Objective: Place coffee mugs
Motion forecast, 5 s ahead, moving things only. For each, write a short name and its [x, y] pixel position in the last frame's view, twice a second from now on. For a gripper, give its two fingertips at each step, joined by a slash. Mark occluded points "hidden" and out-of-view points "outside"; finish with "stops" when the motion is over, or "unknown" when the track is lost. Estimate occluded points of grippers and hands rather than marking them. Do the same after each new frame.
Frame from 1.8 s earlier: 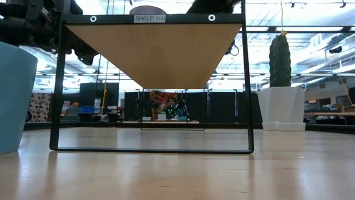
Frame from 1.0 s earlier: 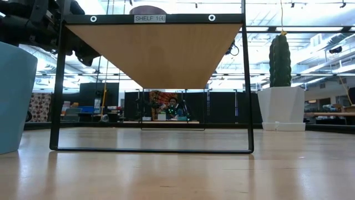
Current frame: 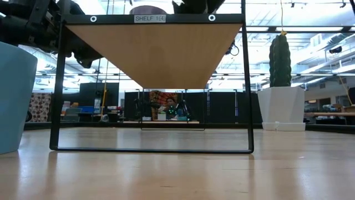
robot's left gripper: [114, 52]/[108, 44] [114, 52]/[108, 44] [112, 54]/[105, 45] [111, 53]/[102, 47] [115, 43]/[108, 39] [115, 43]/[109, 38] [115, 44]/[109, 38] [114, 50]/[108, 42] stops
robot's right gripper: [166, 45]/[172, 45] [159, 48]/[165, 50] [164, 50]/[169, 51] [230, 18]/[227, 28] [295, 26]/[289, 35] outside/[346, 31] outside outside outside outside outside

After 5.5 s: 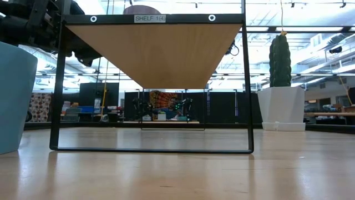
blue and white floral mug: hidden hidden [353, 99] [312, 77] [295, 57] [262, 40] [223, 20] [208, 21] [193, 23] [188, 23] [189, 22]
robot's right gripper: outside outside outside outside [337, 63]/[332, 64] [291, 45]/[290, 47] [250, 19]/[250, 23] [216, 24]/[215, 28] [212, 33]/[213, 36] [215, 34]/[215, 38] [218, 34]/[219, 41]

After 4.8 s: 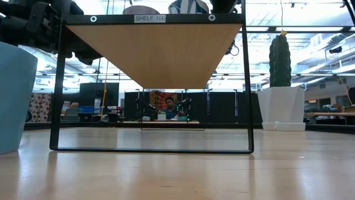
robot's left gripper: [114, 52]/[107, 46] [113, 54]/[107, 48] [112, 56]/[106, 50] [106, 65]/[101, 57] [78, 64]/[68, 48] [48, 33]/[38, 12] outside outside outside outside outside
robot's right gripper: [215, 34]/[216, 40] [218, 29]/[220, 37] [232, 19]/[233, 30] [246, 20]/[244, 30] [244, 48]/[241, 53] [241, 37]/[237, 43] [238, 29]/[232, 35] [235, 32]/[229, 36] [230, 32]/[226, 35] [228, 28]/[223, 33] [227, 25]/[222, 31]

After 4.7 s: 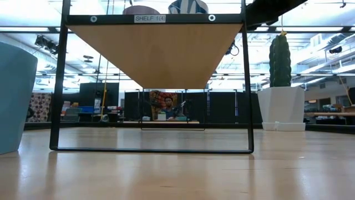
light blue mug: [3, 97] [4, 97] [5, 97] [5, 97] [6, 90] [9, 56] [11, 21] [26, 11] [46, 3] [72, 1] [88, 0]
robot's left gripper: outside outside outside outside outside outside outside outside [19, 2]/[15, 0] outside outside
robot's right gripper: [228, 27]/[223, 32] [227, 25]/[222, 31] [228, 23]/[222, 30] [228, 22]/[222, 30] [229, 20]/[223, 30] [232, 24]/[226, 34] [233, 23]/[226, 34] [238, 22]/[227, 35] [241, 19]/[233, 31] [240, 17]/[232, 30] [242, 20]/[233, 33]

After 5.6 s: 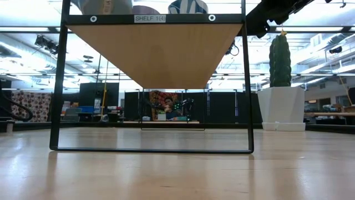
light blue mug: [104, 0] [110, 0] [120, 0] [126, 0] [130, 0] stops
robot's left gripper: outside outside [94, 13]/[92, 10] [103, 11]/[100, 6] [107, 17]/[100, 6] [92, 9]/outside [80, 10]/outside [86, 12]/[76, 5] [88, 18]/[80, 14] [89, 10]/[83, 8] [89, 8]/[84, 7]
robot's right gripper: [243, 22]/[235, 34] [243, 22]/[235, 34] [243, 21]/[235, 34] [243, 22]/[235, 34] [244, 23]/[235, 35] [245, 23]/[236, 36] [255, 17]/[242, 34] [274, 34]/[264, 48] [307, 44]/[293, 54] outside outside

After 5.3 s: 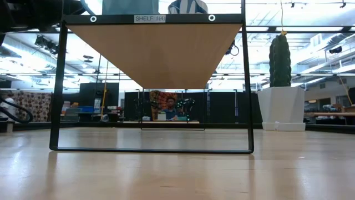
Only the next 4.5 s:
yellow mug: hidden hidden hidden hidden hidden hidden [347, 90] [308, 43] [266, 23] [233, 7]
robot's left gripper: [88, 6]/[84, 5] [88, 5]/[82, 4] [88, 5]/[83, 4] [88, 5]/[83, 4] [88, 5]/[83, 4] [88, 6]/[83, 5] [88, 9]/[83, 8] [88, 11]/[82, 9] [90, 18]/[84, 15] [91, 25]/[84, 19]
robot's right gripper: outside outside outside outside outside outside outside outside [305, 7]/[302, 12] outside/[274, 1]

